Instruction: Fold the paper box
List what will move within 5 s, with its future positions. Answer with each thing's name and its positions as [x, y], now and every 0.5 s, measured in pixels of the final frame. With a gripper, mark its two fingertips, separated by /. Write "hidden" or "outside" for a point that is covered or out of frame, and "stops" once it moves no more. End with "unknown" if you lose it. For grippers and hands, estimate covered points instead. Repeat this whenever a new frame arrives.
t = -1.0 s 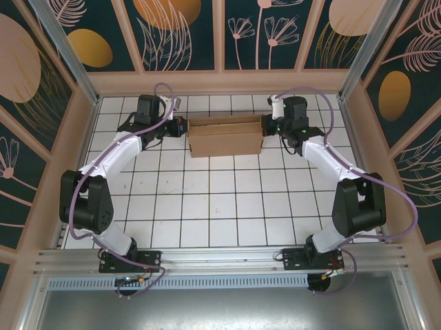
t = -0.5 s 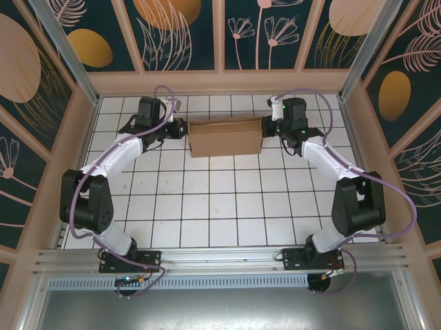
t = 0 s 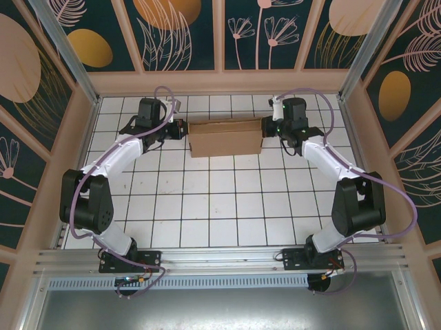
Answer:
brown cardboard box: [225, 138] [227, 137] [228, 137] [228, 137] [228, 137] [228, 139] [229, 139] [228, 137] [228, 130] [229, 141] [227, 157]
robot's left gripper: [188, 128]/[188, 128] [190, 132]/[190, 132] [191, 131]/[191, 131] [190, 131]/[192, 131] [188, 139]/[197, 139] [180, 130]/[188, 127] [185, 137]/[191, 133] [190, 133]/[192, 131] [189, 122]/[192, 120] [191, 141]/[194, 140] [184, 160]/[193, 157]
robot's right gripper: [263, 123]/[263, 123] [261, 129]/[268, 128] [269, 126]/[281, 127] [266, 122]/[274, 124] [266, 122]/[272, 124] [266, 123]/[273, 125] [266, 124]/[272, 126] [266, 125]/[269, 126] [263, 115]/[266, 116] [264, 146]/[267, 147] [265, 155]/[276, 156]

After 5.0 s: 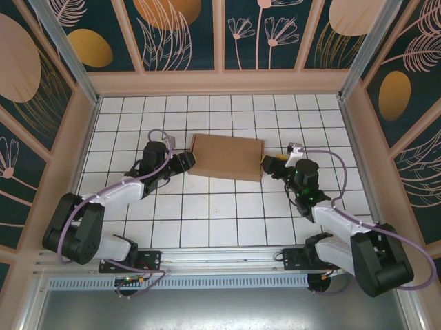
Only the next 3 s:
robot's left gripper: [184, 161]/[193, 157] [187, 154]/[194, 151] [188, 154]/[195, 150] [139, 129]/[162, 126] [117, 158]/[142, 153] [116, 150]/[141, 146] [117, 150]/[141, 146]
robot's right gripper: [265, 155]/[276, 156] [258, 158]/[267, 161] [254, 149]/[261, 152] [280, 129]/[302, 132] [302, 159]/[326, 163] [299, 145]/[322, 149] [298, 146]/[321, 148]

